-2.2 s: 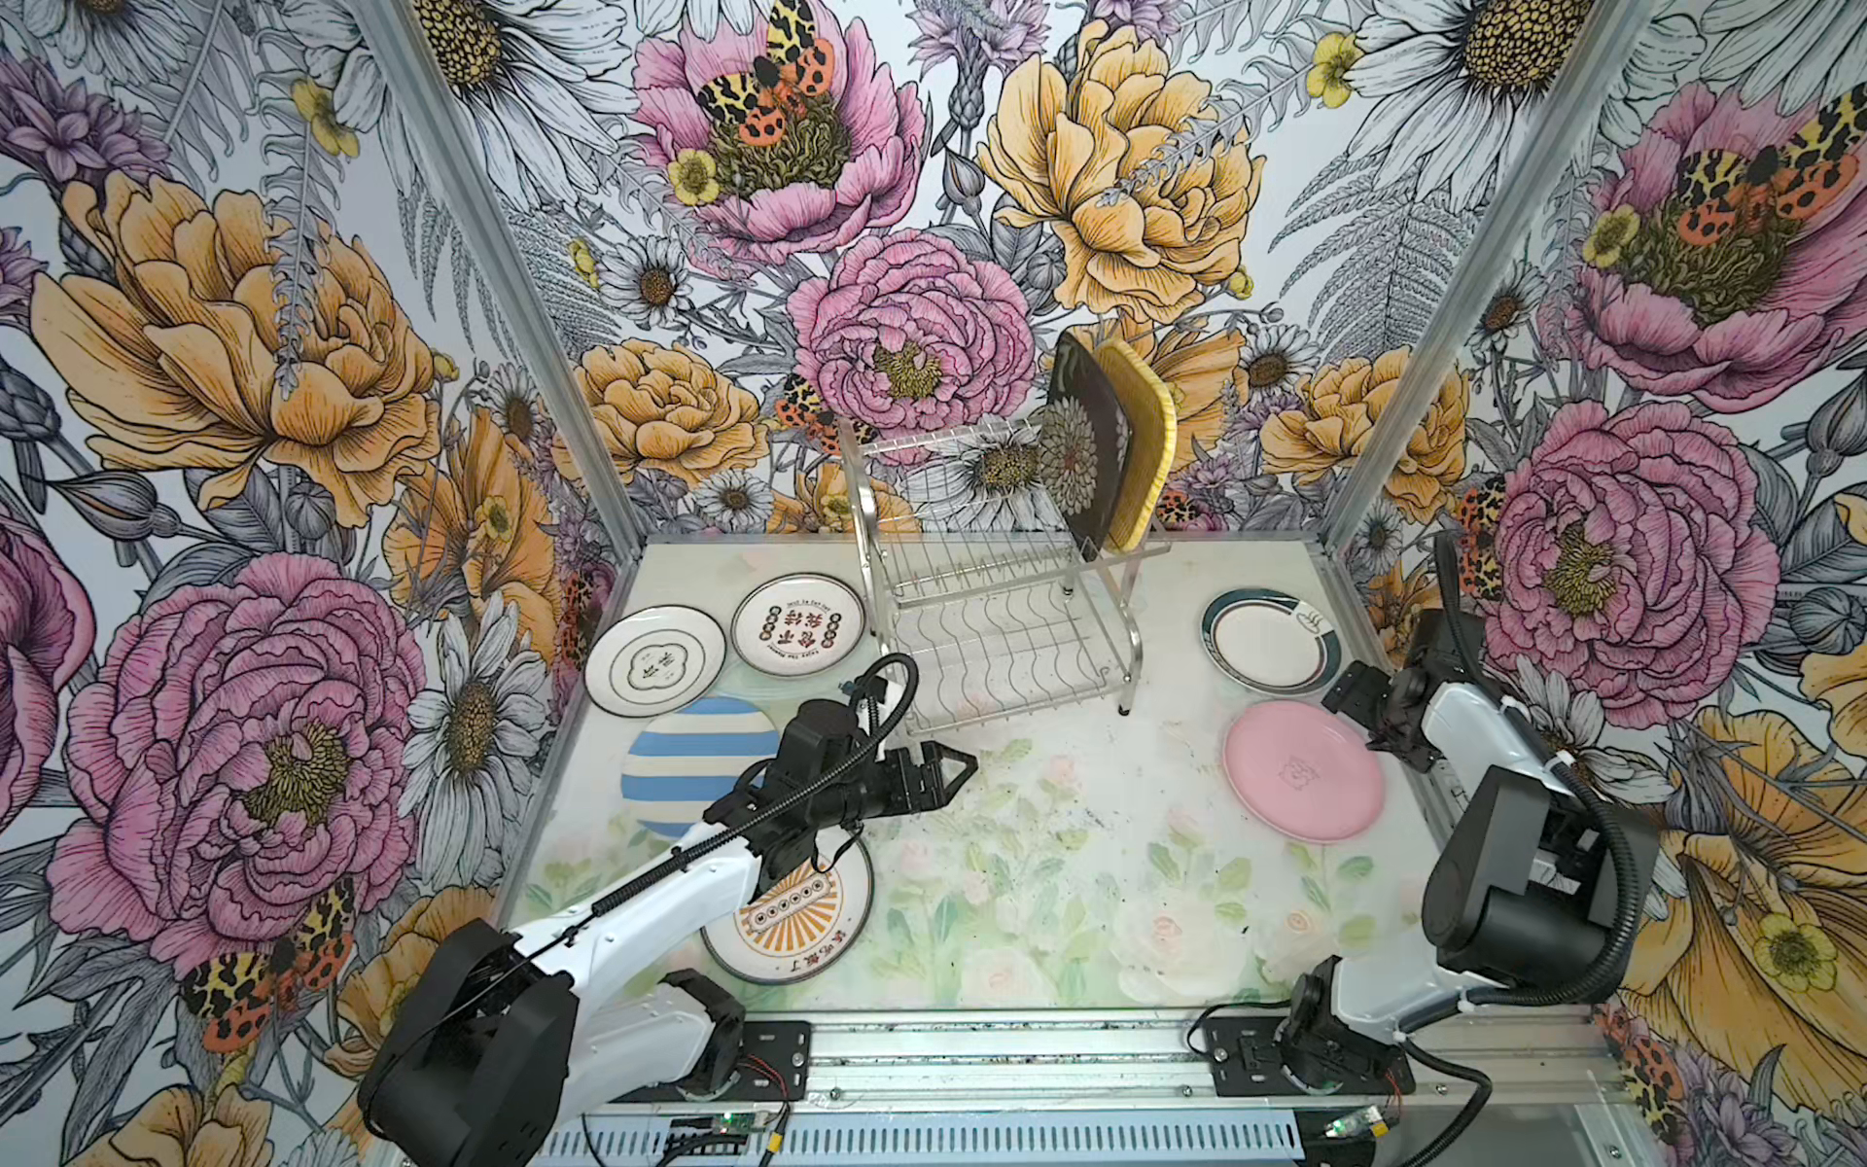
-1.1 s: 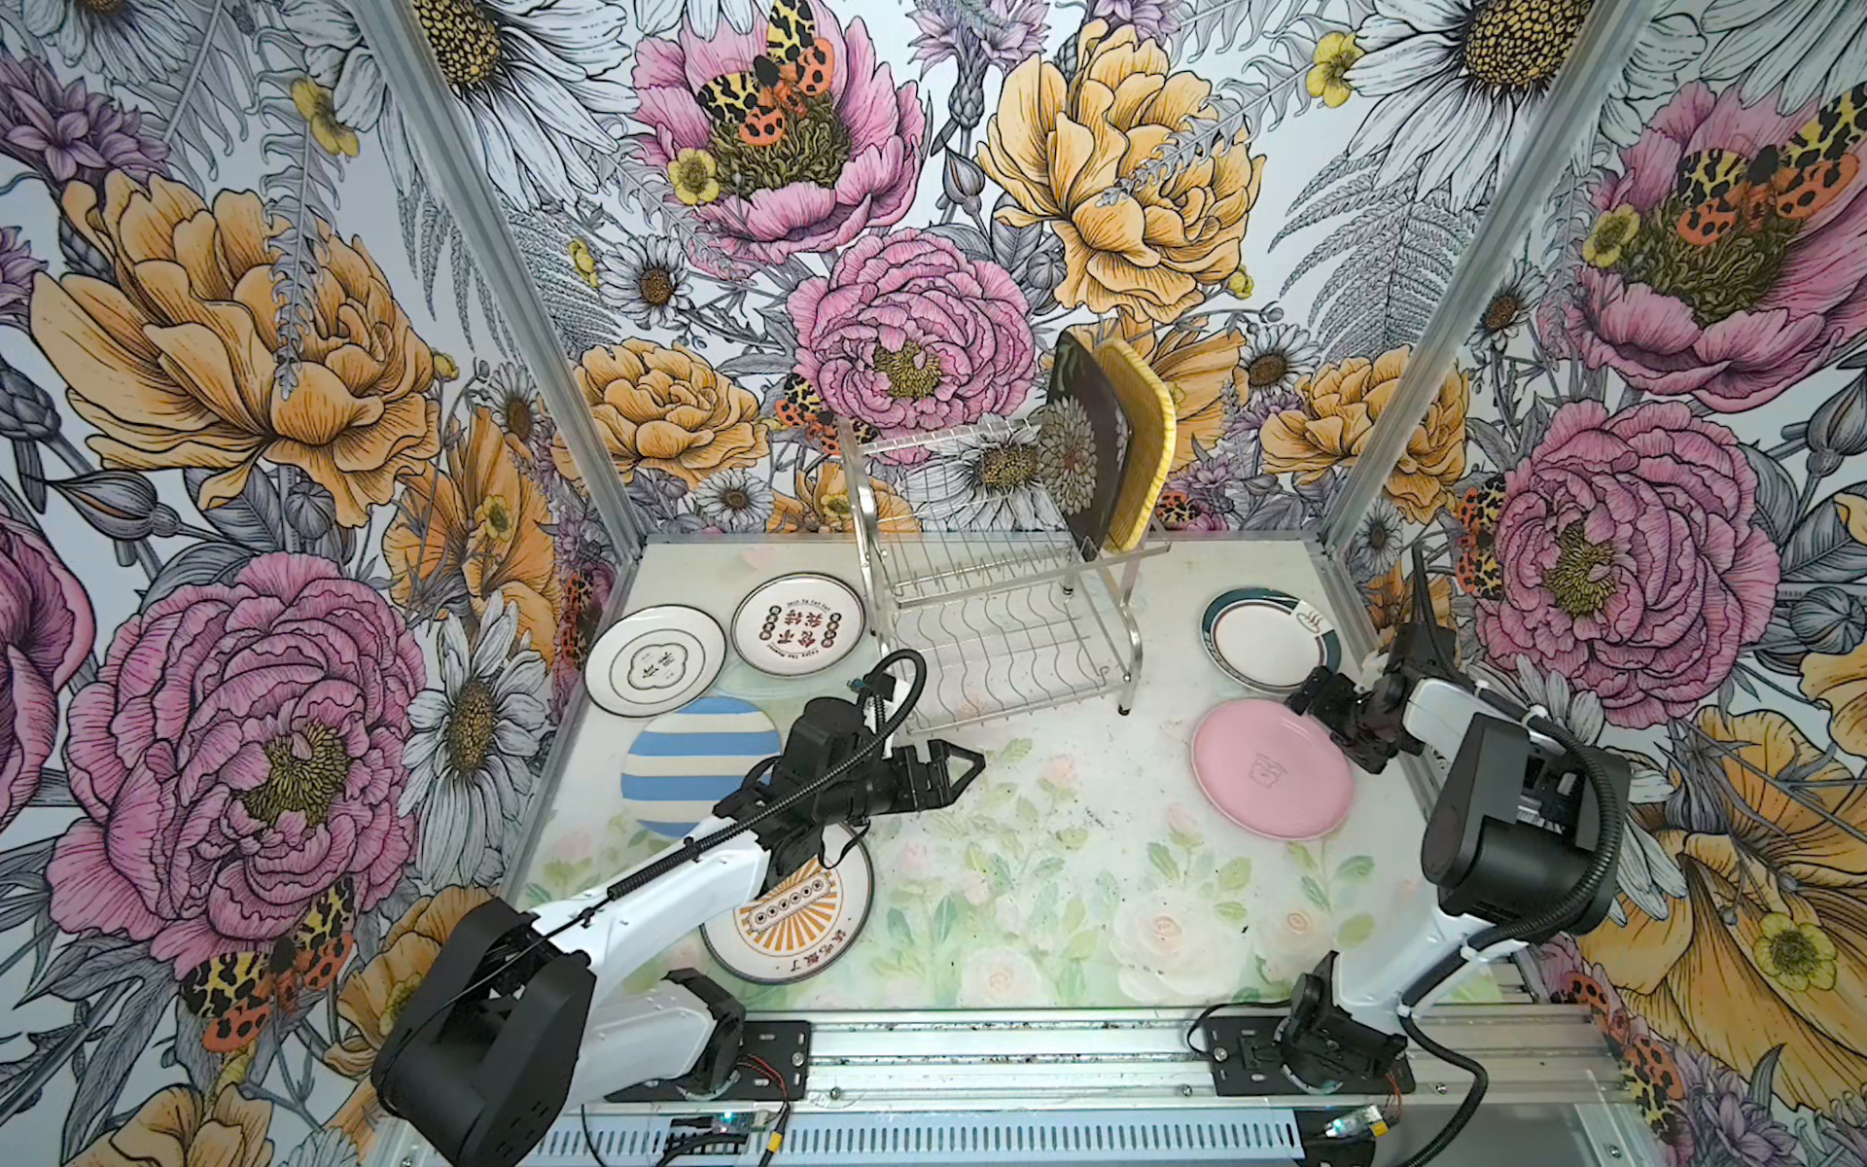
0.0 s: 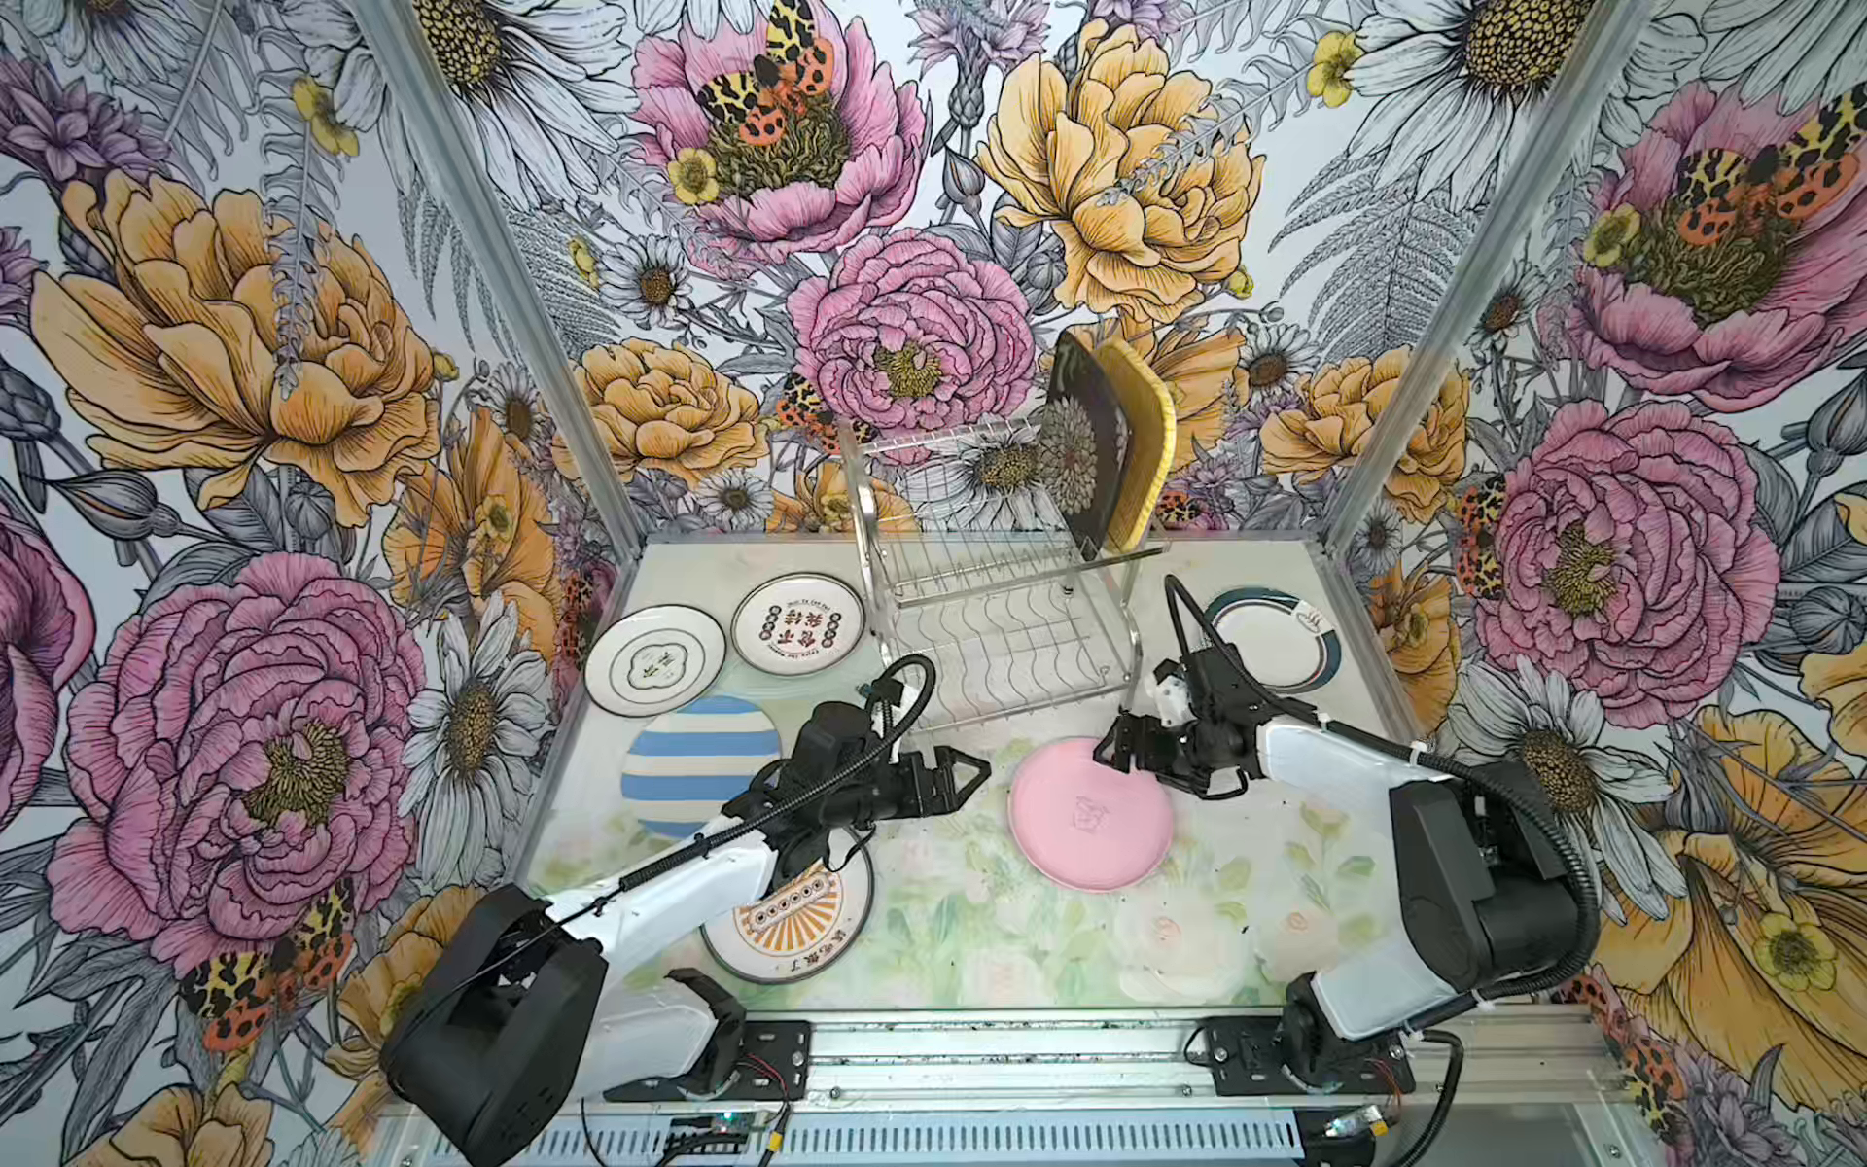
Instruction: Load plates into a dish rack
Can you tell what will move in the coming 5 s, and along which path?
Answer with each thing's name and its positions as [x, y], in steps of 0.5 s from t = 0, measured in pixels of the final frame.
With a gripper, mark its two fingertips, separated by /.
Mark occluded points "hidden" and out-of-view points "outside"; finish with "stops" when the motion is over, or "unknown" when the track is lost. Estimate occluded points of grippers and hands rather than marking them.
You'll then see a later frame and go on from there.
pink plate: [1091, 811] [1078, 816] [1067, 820] [1058, 820] [1053, 819] [1041, 817] [1018, 805] [1017, 797] [1020, 791] [1026, 778] [1045, 748]
robot's left gripper: [938, 777]/[989, 770] [937, 786]/[988, 779] [938, 791]/[989, 785] [936, 798]/[986, 790] [936, 798]/[986, 790] [943, 797]/[991, 790] [966, 794]/[991, 790] [975, 789]/[981, 787] [981, 777]/[986, 776] [980, 771]/[987, 771] [929, 760]/[961, 755]
robot's right gripper: [1095, 756]/[1146, 771] [1103, 796]/[1142, 806] [1117, 809]/[1137, 813] [1122, 815]/[1130, 816] [1122, 817]/[1125, 818] [1114, 808]/[1116, 808] [1086, 791]/[1089, 791] [1065, 785]/[1087, 784] [1043, 779]/[1059, 775] [1048, 770]/[1053, 769] [1078, 739]/[1085, 738]

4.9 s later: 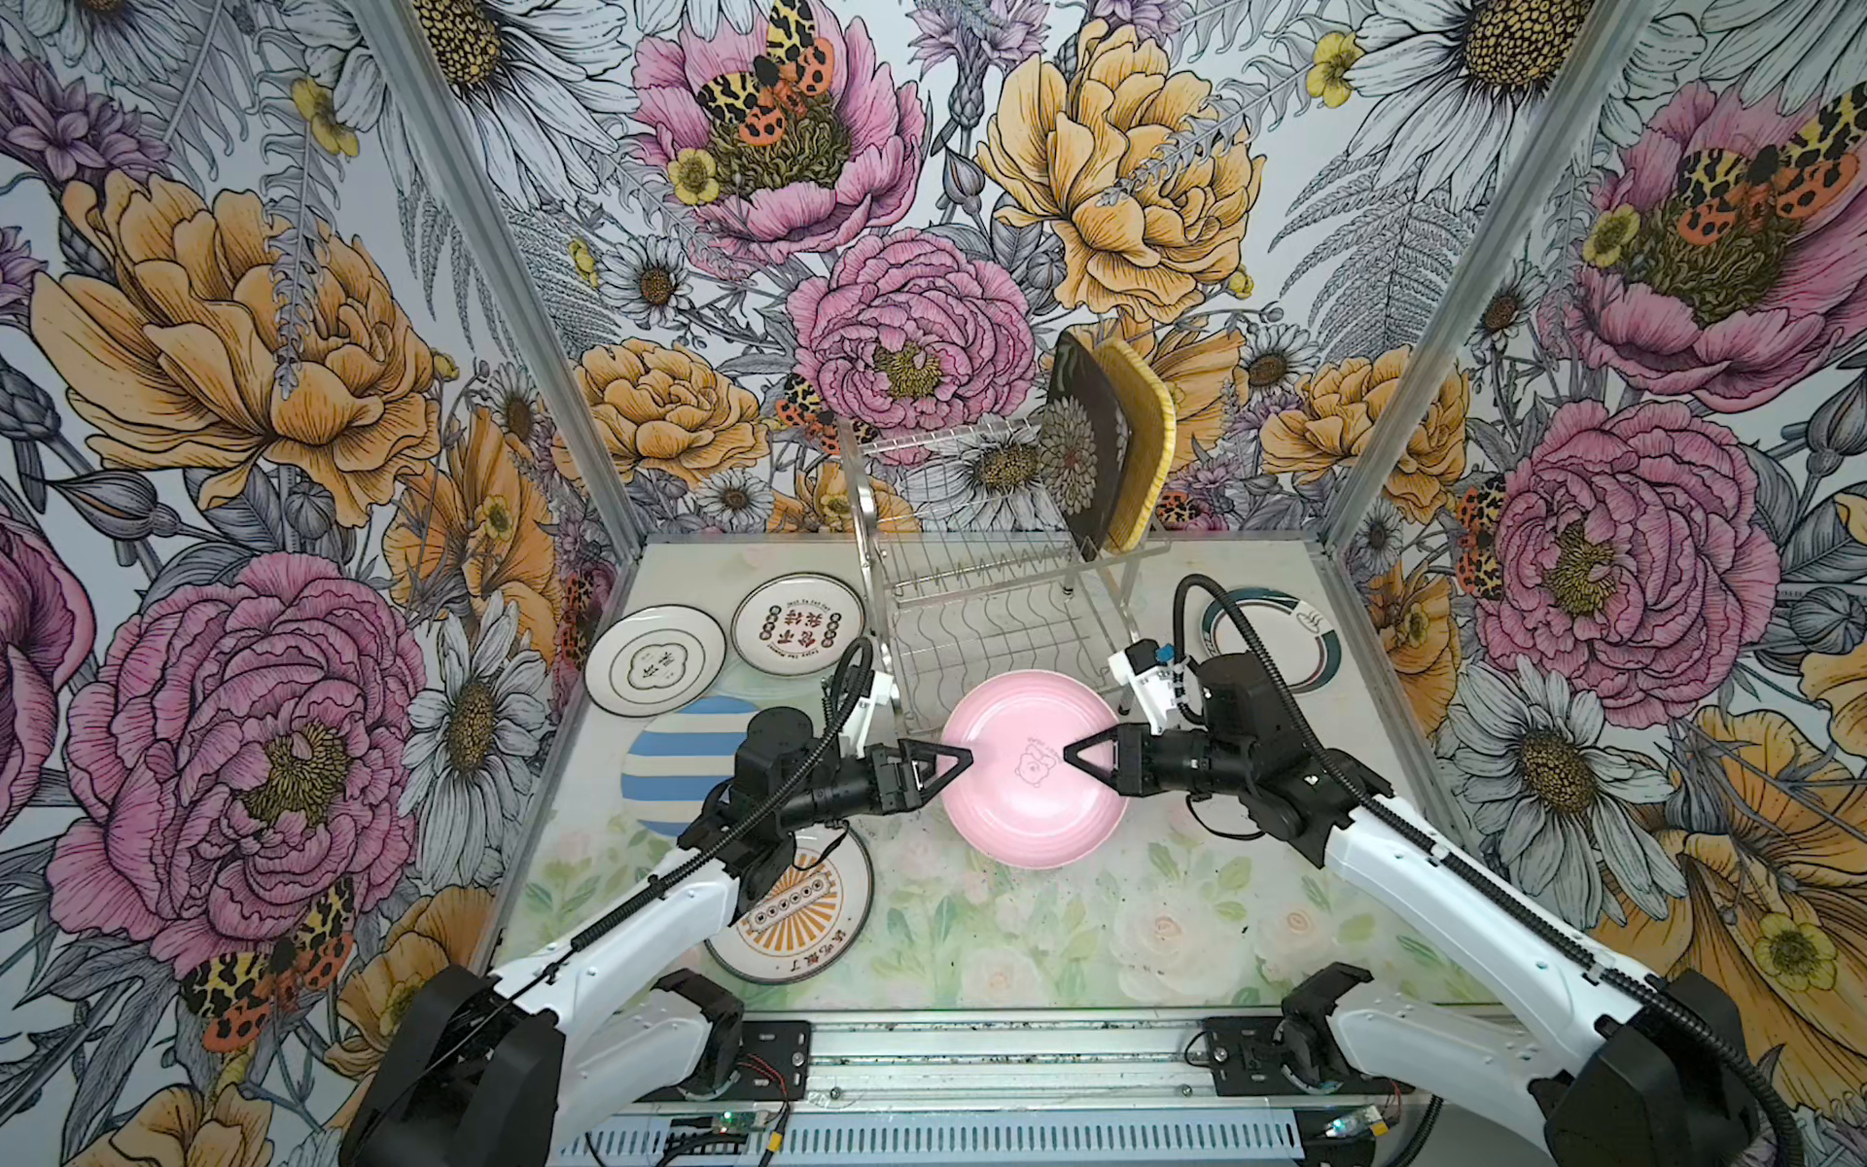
pink plate: [1033, 767] [1084, 666] [1056, 519] [1037, 456] [1067, 459] stops
robot's left gripper: [941, 762]/[970, 758] [904, 769]/[947, 758] [895, 758]/[942, 747] [895, 758]/[942, 747] [893, 759]/[940, 747] [891, 759]/[937, 747] [890, 759]/[936, 746] [890, 758]/[937, 746] [890, 759]/[936, 746] [884, 757]/[932, 746] [847, 770]/[904, 750]
robot's right gripper: [1065, 753]/[1072, 752] [1135, 666]/[1147, 664] [1112, 505]/[1128, 502] [1067, 436]/[1083, 433] [1081, 424]/[1095, 422] [1078, 430]/[1093, 428] [1078, 444]/[1092, 442] [1073, 451]/[1103, 446] [1065, 454]/[1120, 447] [1066, 453]/[1141, 444] [1090, 470]/[1178, 463]

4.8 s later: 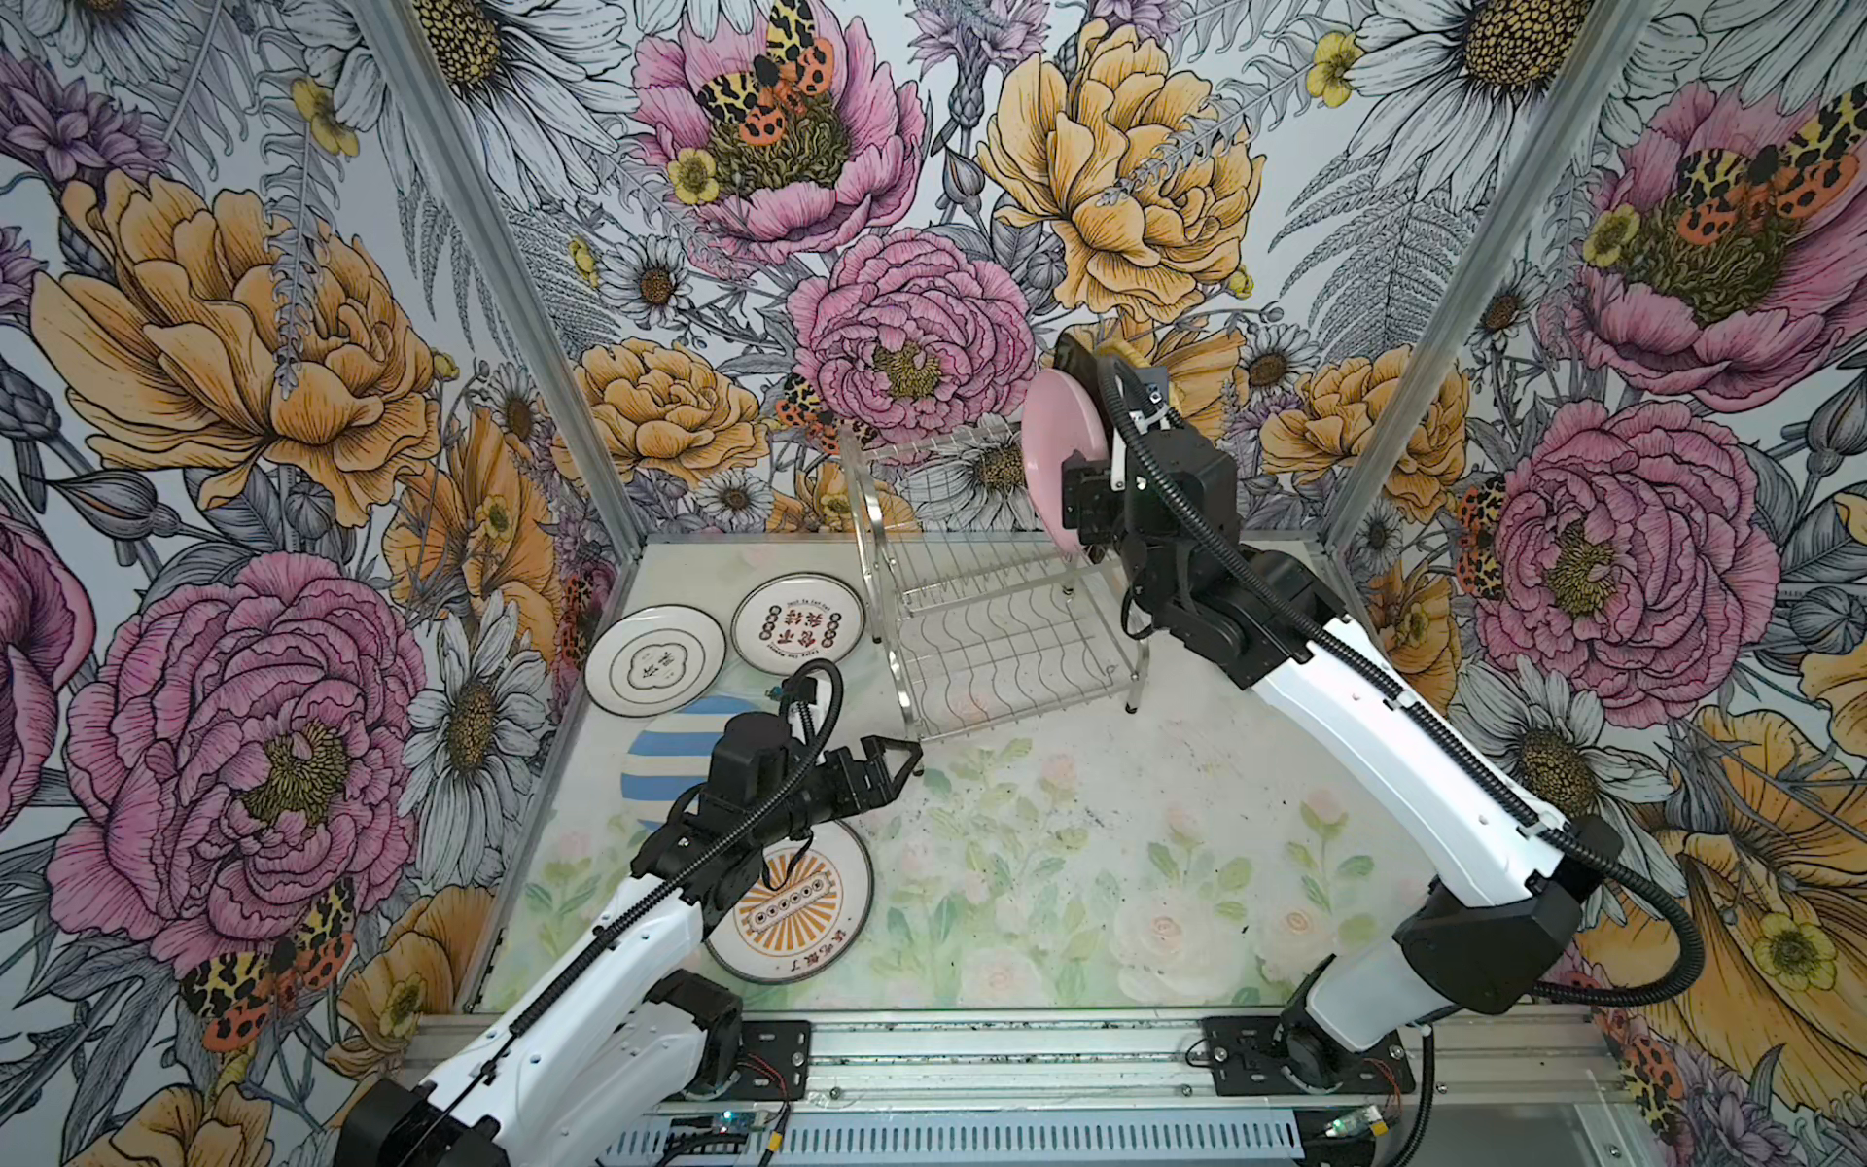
orange sunburst plate: [788, 896] [788, 896] [788, 896] [788, 896] [796, 895] [811, 894] [848, 893] [919, 893] [953, 893] stops
robot's left gripper: [867, 766]/[919, 750] [816, 787]/[878, 761] [760, 823]/[828, 783] [708, 857]/[775, 805] [688, 870]/[751, 813] [706, 876]/[765, 819] [764, 873]/[827, 827] [837, 872]/[902, 833] [875, 859]/[936, 827] [872, 896]/[913, 878] [882, 906]/[909, 894]
robot's right gripper: [1079, 454]/[1161, 446] [1112, 535]/[1197, 530] [1115, 640]/[1192, 637] [1130, 693]/[1206, 695] [1146, 695]/[1222, 701] [1157, 698]/[1232, 706] [1155, 700]/[1229, 707] [1151, 700]/[1225, 707] [1144, 703]/[1217, 710] [1118, 744]/[1182, 749] [1112, 785]/[1171, 792]

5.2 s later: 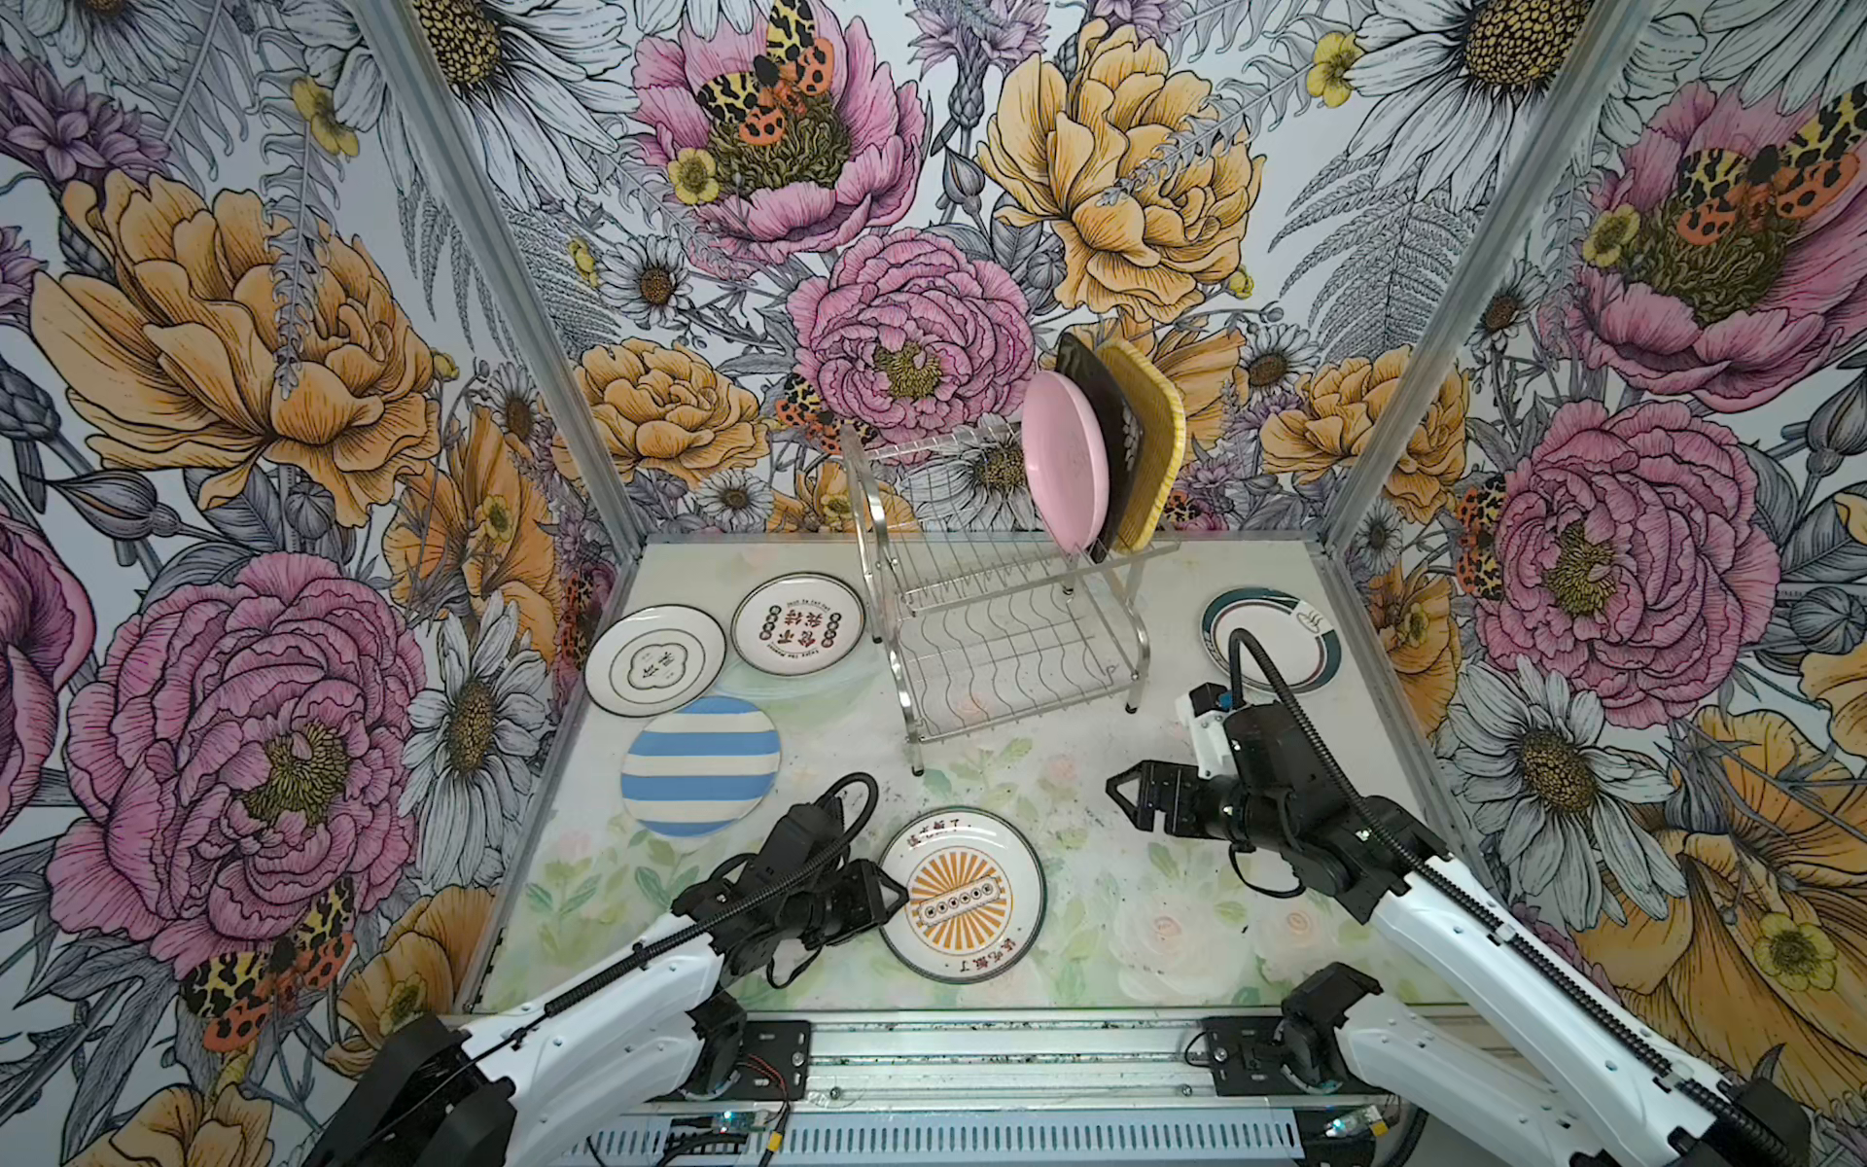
orange sunburst plate: [960, 893] [974, 887] [974, 878] [994, 850] [1014, 825] [1016, 824] [1025, 800] [1066, 709] [1087, 588] [1054, 481] [1029, 446]
robot's left gripper: [885, 907]/[907, 897] [904, 896]/[908, 894] [904, 884]/[907, 883] [924, 837]/[927, 836] [936, 827]/[939, 826] [942, 822]/[945, 820] [908, 811]/[943, 795] [875, 802]/[919, 783] stops
robot's right gripper: [1109, 786]/[1168, 792] [1104, 782]/[1161, 788] [1097, 790]/[1153, 795] [1064, 800]/[1104, 805] [1050, 799]/[1068, 801] [1047, 807]/[1052, 808] [1054, 802]/[1058, 802] [1112, 703]/[1119, 702] [1136, 551]/[1145, 550] [1078, 451]/[1089, 449] [1044, 432]/[1054, 429]

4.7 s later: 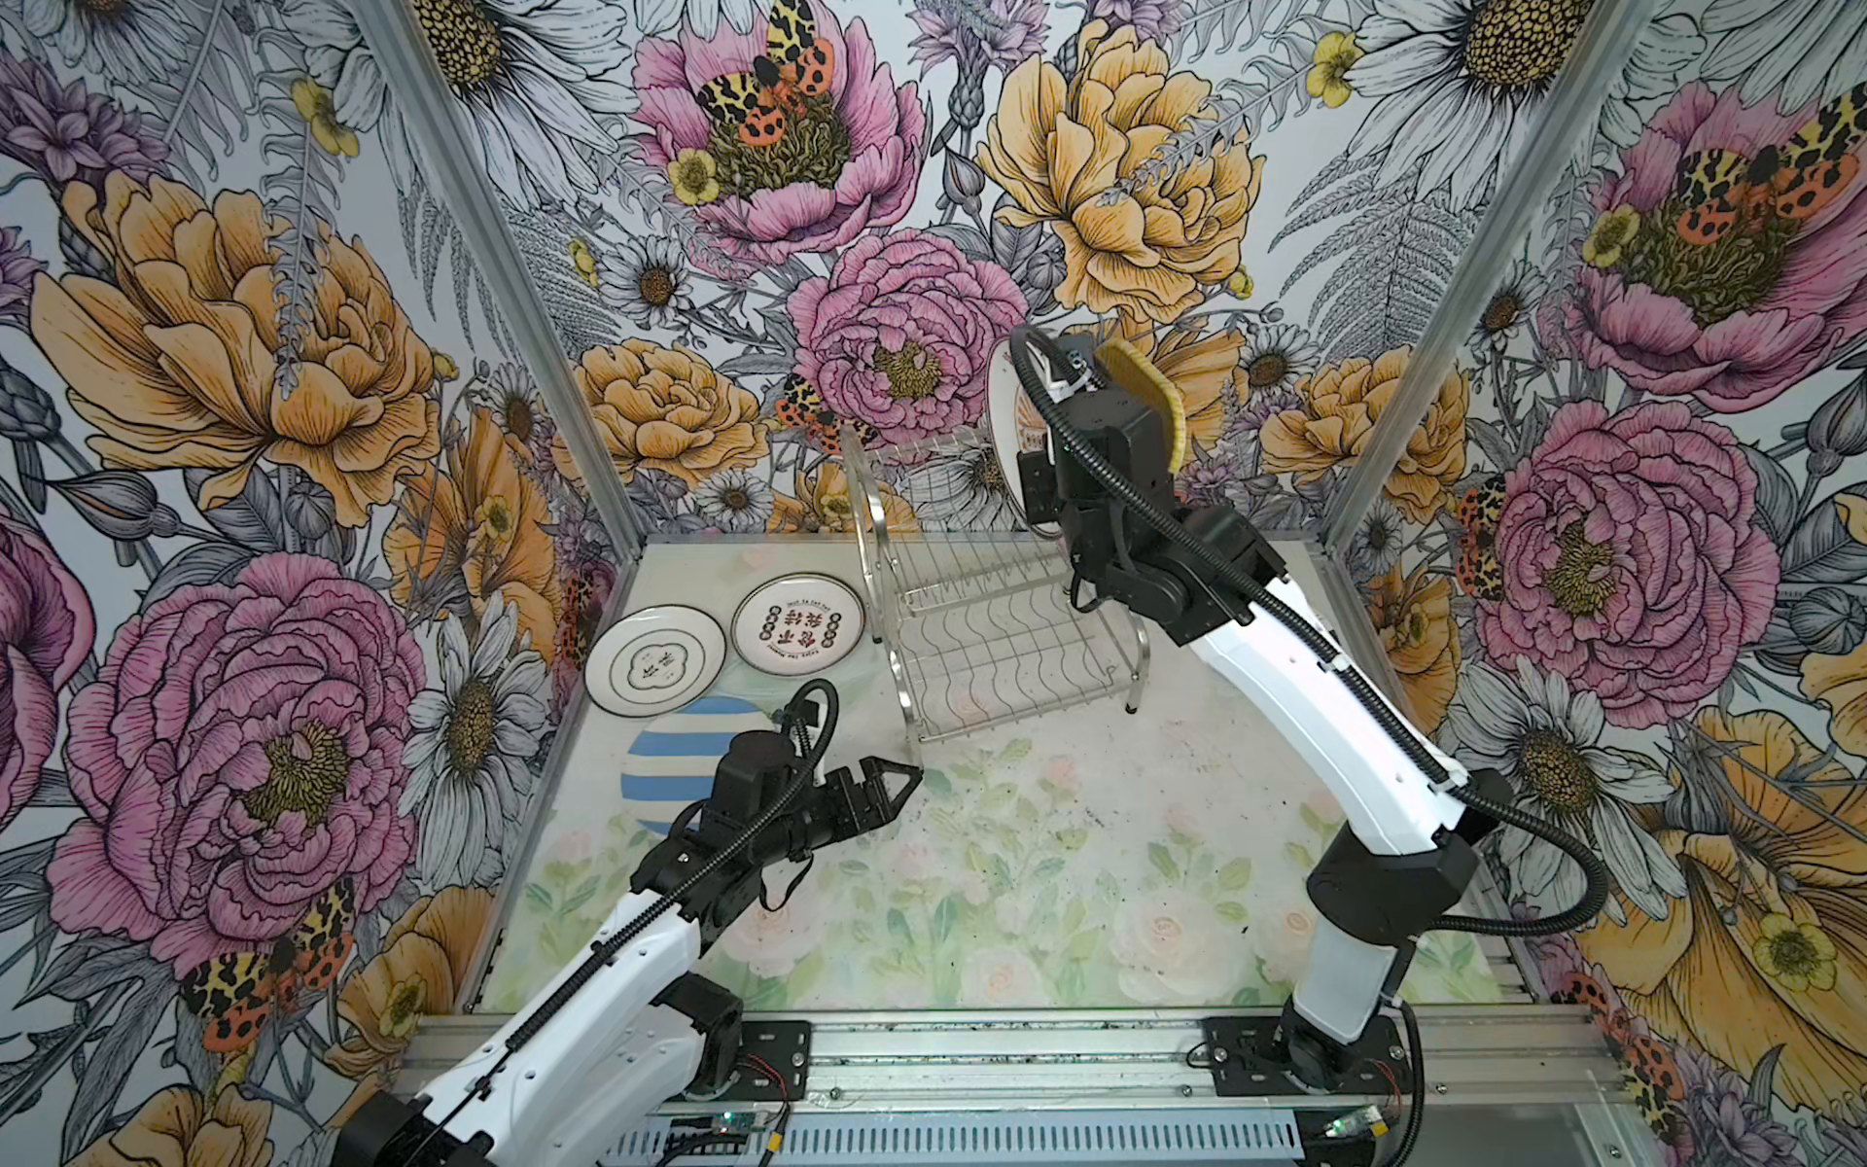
robot's left gripper: [870, 794]/[918, 774] [867, 793]/[916, 773] [863, 791]/[913, 770] [862, 789]/[912, 768] [862, 789]/[912, 768] [861, 788]/[912, 767] [861, 787]/[911, 767] [861, 787]/[911, 767] [854, 794]/[906, 771] [790, 773]/[847, 739] [710, 771]/[770, 730]
robot's right gripper: [1063, 429]/[1073, 427] [1041, 437]/[1051, 434] [1057, 426]/[1067, 424] [1056, 447]/[1066, 444] [1057, 449]/[1070, 446] [1060, 448]/[1088, 443] [1069, 447]/[1087, 444] [1064, 452]/[1093, 447] [1087, 462]/[1132, 455] [1097, 552]/[1145, 546] [1119, 668]/[1168, 665]

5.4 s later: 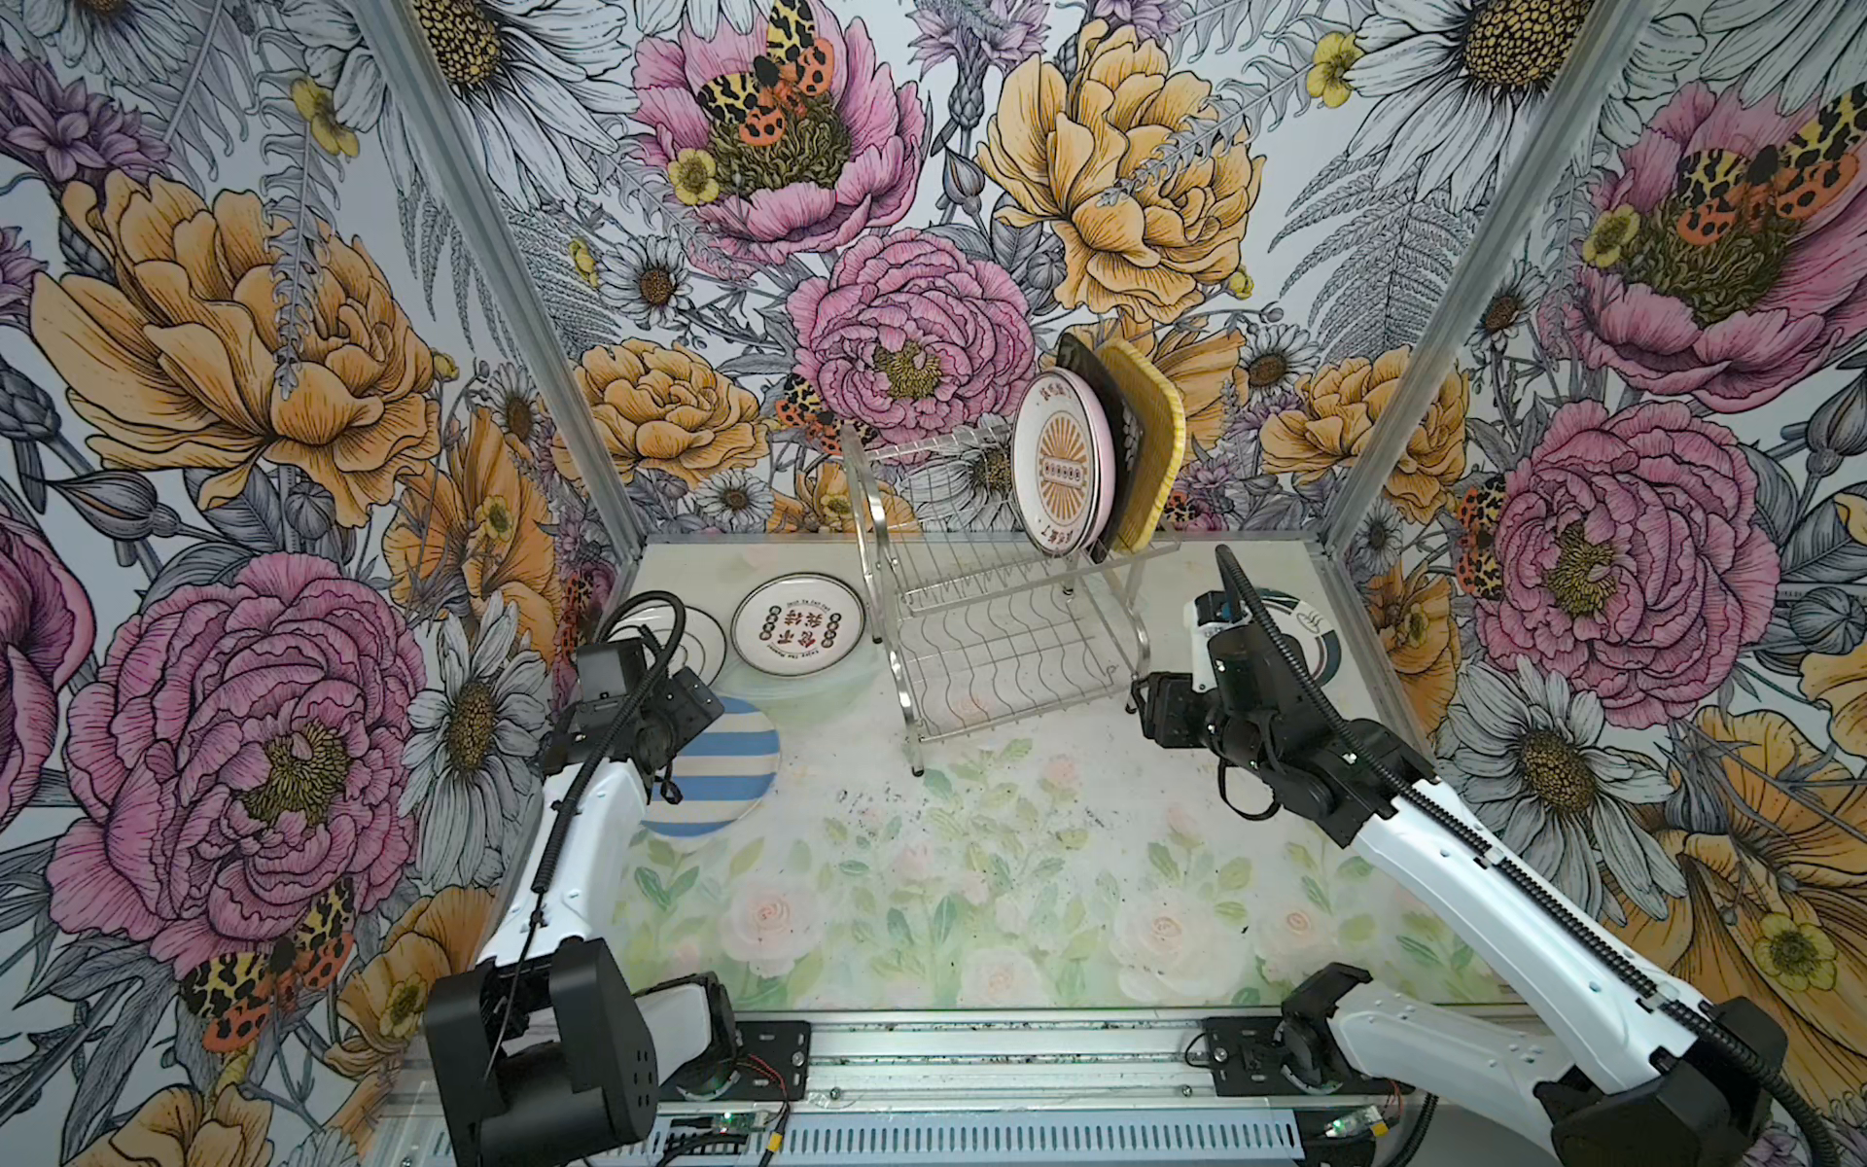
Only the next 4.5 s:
blue striped plate: [700, 767] [700, 767] [700, 767] [708, 768] [732, 775] [766, 805] [799, 856] [811, 893] stops
robot's left gripper: [643, 745]/[702, 695] [623, 750]/[679, 703] [626, 745]/[683, 702] [648, 730]/[705, 694] [688, 724]/[748, 696] [744, 735]/[805, 716] [789, 779]/[851, 763] [796, 802]/[861, 779] [718, 829]/[776, 774] [711, 872]/[761, 806]

